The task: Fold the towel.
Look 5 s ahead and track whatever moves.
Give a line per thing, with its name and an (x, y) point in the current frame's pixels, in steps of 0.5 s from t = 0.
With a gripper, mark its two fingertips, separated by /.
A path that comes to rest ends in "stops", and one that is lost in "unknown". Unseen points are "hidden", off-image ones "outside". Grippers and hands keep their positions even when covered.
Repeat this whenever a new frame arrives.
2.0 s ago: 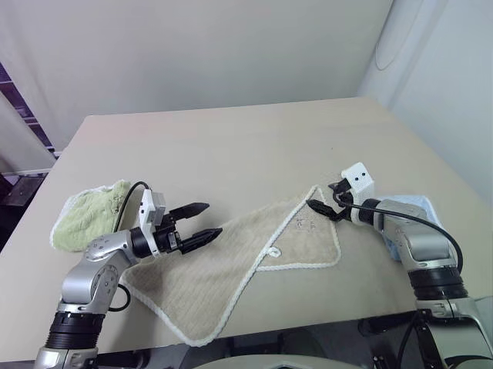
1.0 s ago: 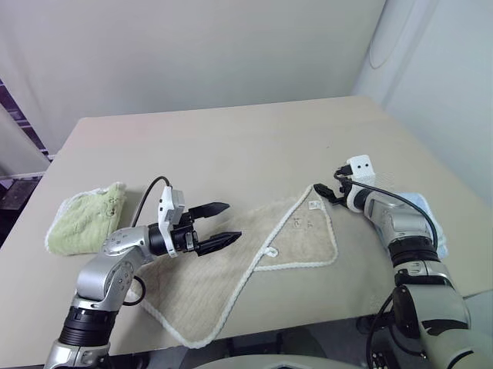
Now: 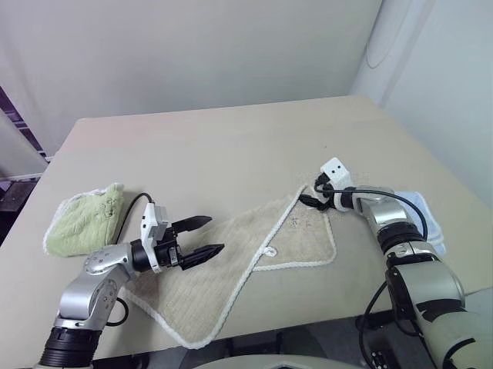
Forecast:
beige towel with white trim: (228, 261) (245, 240) (262, 218) (269, 207) (273, 205) (275, 204) (277, 203) (277, 185) (277, 141) (265, 151) (259, 200)
left gripper: (213, 218)/(225, 245) (215, 216)/(227, 244) (216, 213)/(229, 244) (238, 231)/(245, 264) (252, 252)/(254, 287) (260, 259)/(259, 289) (260, 256)/(261, 269) (227, 181)/(227, 185) (193, 109)/(195, 112) (177, 124)/(178, 127) (169, 190)/(171, 193)
right gripper: (299, 197)/(315, 185) (313, 163)/(323, 156) (327, 130)/(330, 128) (335, 114)/(338, 112) (342, 113)/(345, 112) (346, 115)/(349, 114) (350, 117)/(353, 115) (369, 119)/(372, 118) (376, 99)/(379, 97) (362, 124)/(366, 123) (365, 188)/(368, 187)

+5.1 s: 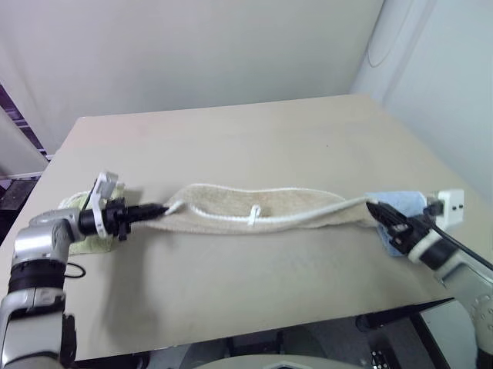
beige towel with white trim: (258, 211) (259, 227) (261, 236) (261, 241) (262, 240) (263, 241) stops
left gripper: (167, 205)/(169, 208) (161, 220)/(164, 222) (159, 218)/(162, 221) (160, 215)/(162, 217) (164, 210)/(169, 212) (155, 202)/(169, 207) (182, 210)/(193, 220) (193, 219)/(203, 232) stops
right gripper: (366, 202)/(370, 201) (368, 223)/(372, 222) (366, 227)/(369, 226) (360, 225)/(363, 225) (356, 221)/(360, 222) (356, 218)/(363, 225) (347, 241)/(350, 255) (347, 248)/(352, 269) (359, 244)/(366, 259) (367, 245)/(371, 252) (359, 245)/(362, 252)

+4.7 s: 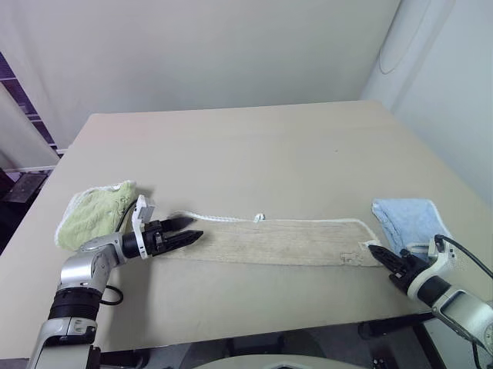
beige towel with white trim: (267, 241) (267, 241) (267, 241) (267, 241) (267, 241) (267, 241) (272, 240) (276, 239) (288, 239) (278, 239) (267, 239)
left gripper: (194, 219)/(204, 232) (194, 217)/(204, 230) (194, 216)/(203, 229) (194, 214)/(203, 228) (195, 214)/(205, 228) (196, 215)/(207, 228) (197, 212)/(208, 224) (197, 208)/(208, 221) (197, 207)/(208, 220) (196, 206)/(208, 219) (213, 199)/(222, 211)
right gripper: (368, 245)/(371, 250) (353, 246)/(355, 253) (337, 246)/(339, 256) (333, 244)/(334, 258) (342, 249)/(342, 265) (346, 259)/(346, 274) (357, 250)/(358, 260) (368, 240)/(370, 246) (378, 225)/(380, 228) (330, 230)/(332, 232) (300, 237)/(303, 237)

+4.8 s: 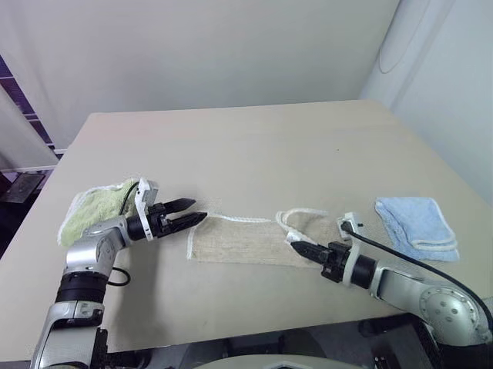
left gripper: (196, 201)/(207, 214) (237, 197)/(244, 206) (277, 205)/(280, 211) (307, 248)/(309, 252) (294, 239)/(296, 245) (233, 204)/(237, 224) (186, 234)/(190, 234) (184, 253)/(189, 253) (190, 262)/(196, 260) (193, 254)/(202, 250) (197, 247)/(200, 246)
right gripper: (290, 243)/(293, 244) (314, 228)/(319, 227) (331, 219)/(337, 215) (320, 230)/(324, 227) (313, 234)/(317, 231) (305, 219)/(311, 215) (287, 218)/(300, 214) (287, 219)/(298, 217) (289, 219)/(298, 218) (294, 215)/(301, 215) (296, 216)/(303, 215)

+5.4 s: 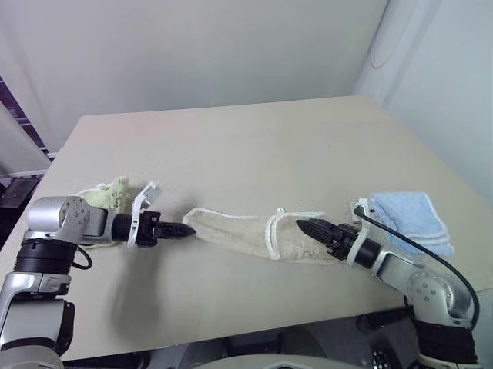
beige towel with white trim: (265, 236) (270, 234) (287, 231) (299, 232) (300, 237) (302, 237) (303, 238) (303, 239) (303, 238) (300, 236) (293, 233)
left gripper: (193, 232)/(196, 232) (200, 221)/(203, 221) (257, 220)/(259, 220) (318, 247)/(320, 251) (327, 235)/(331, 251) (308, 201)/(312, 219) (295, 220)/(297, 224) (291, 226)/(294, 237) (265, 201)/(272, 231) (236, 224)/(245, 254) (241, 221)/(250, 251)
right gripper: (296, 221)/(308, 219) (308, 206)/(320, 206) (326, 205)/(338, 206) (356, 203)/(365, 206) (355, 203)/(367, 206) (327, 197)/(339, 197) (300, 215)/(304, 213) (307, 231)/(313, 229) (333, 234)/(344, 231) (328, 239)/(338, 241) (303, 234)/(316, 237)

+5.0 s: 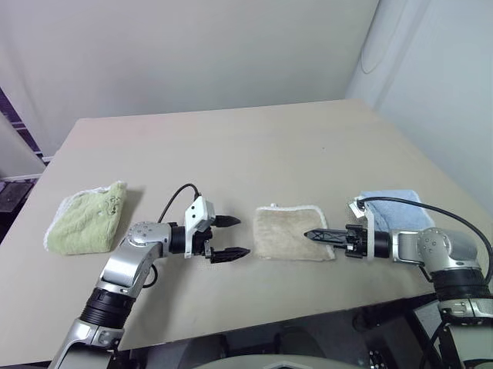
beige towel with white trim: (293, 233) (287, 233) (389, 180) (424, 199) (421, 207) (419, 209) (421, 209) (436, 217) (461, 230) (468, 236) (479, 246)
left gripper: (241, 221)/(250, 251) (240, 219)/(249, 248) (249, 218)/(257, 246) (256, 218)/(264, 245) (255, 219)/(264, 245) (251, 215)/(260, 242) (245, 208)/(255, 232) (222, 201)/(230, 217) (213, 212)/(221, 231) (213, 209)/(222, 230) (221, 206)/(231, 227)
right gripper: (303, 234)/(316, 237) (296, 239)/(300, 241) (388, 184)/(391, 188) (422, 199)/(424, 203) (414, 212)/(417, 215) (412, 212)/(419, 220) (424, 213)/(436, 223) (398, 183)/(429, 188) (383, 176)/(412, 180) (384, 176)/(412, 180) (384, 181)/(413, 186)

